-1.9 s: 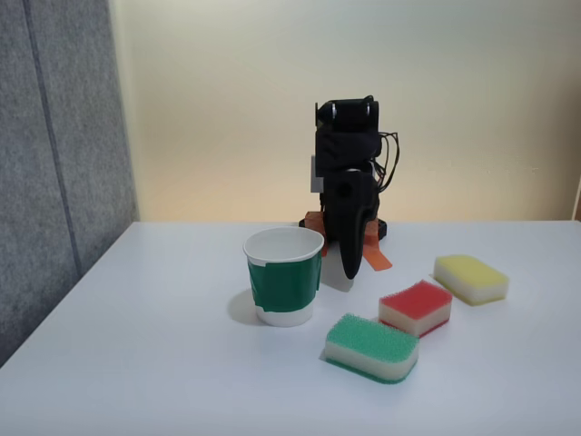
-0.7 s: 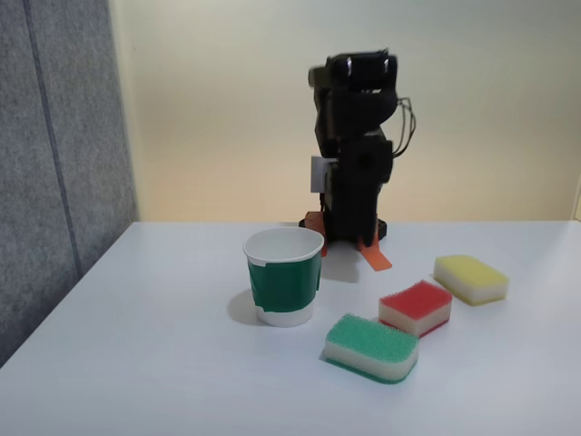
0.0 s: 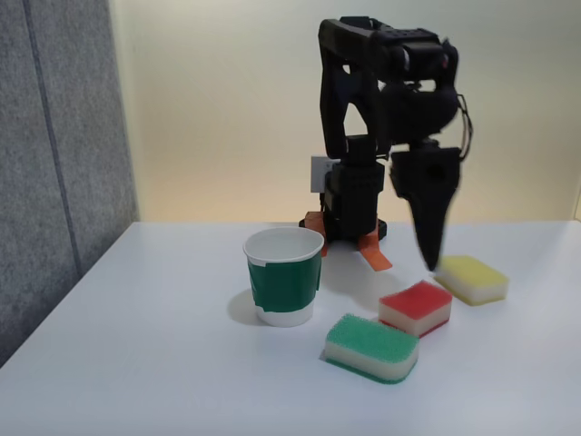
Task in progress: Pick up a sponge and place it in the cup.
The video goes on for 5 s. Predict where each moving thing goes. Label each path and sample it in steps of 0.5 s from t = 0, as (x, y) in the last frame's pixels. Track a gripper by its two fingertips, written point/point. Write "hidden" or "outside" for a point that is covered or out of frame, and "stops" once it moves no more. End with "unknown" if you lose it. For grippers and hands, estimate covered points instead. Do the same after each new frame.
red sponge: (415, 309) (415, 309) (415, 309) (414, 308) (415, 298) (419, 297) (449, 301) (460, 260) (418, 206) (374, 181) (326, 196)
black gripper: (430, 269)/(432, 271) (429, 274)/(432, 275) (435, 272)/(461, 273) (404, 289)/(459, 299) (392, 289)/(464, 307) (398, 304)/(448, 320) (429, 313)/(446, 325) (439, 276)/(456, 285) (397, 222)/(409, 230) (352, 195)/(360, 202) (301, 209)/(306, 216)

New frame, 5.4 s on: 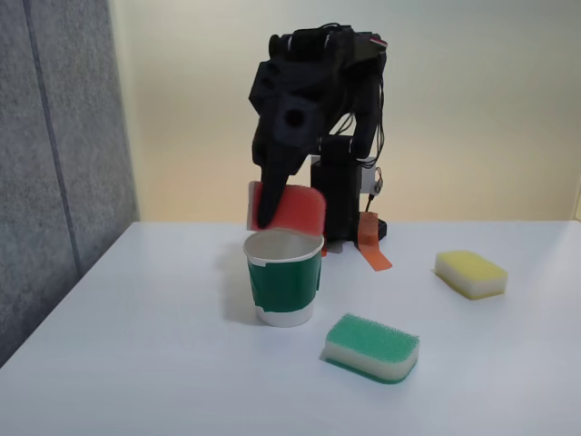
red sponge: (287, 209) (290, 253) (290, 260) (290, 266) stops
black gripper: (261, 221)/(262, 227) (231, 225)/(252, 223) (274, 221)/(286, 221) (315, 222)/(318, 224) (345, 244)/(347, 247) (374, 266)/(376, 269) (369, 272)/(370, 275) (362, 276)/(363, 279) stops

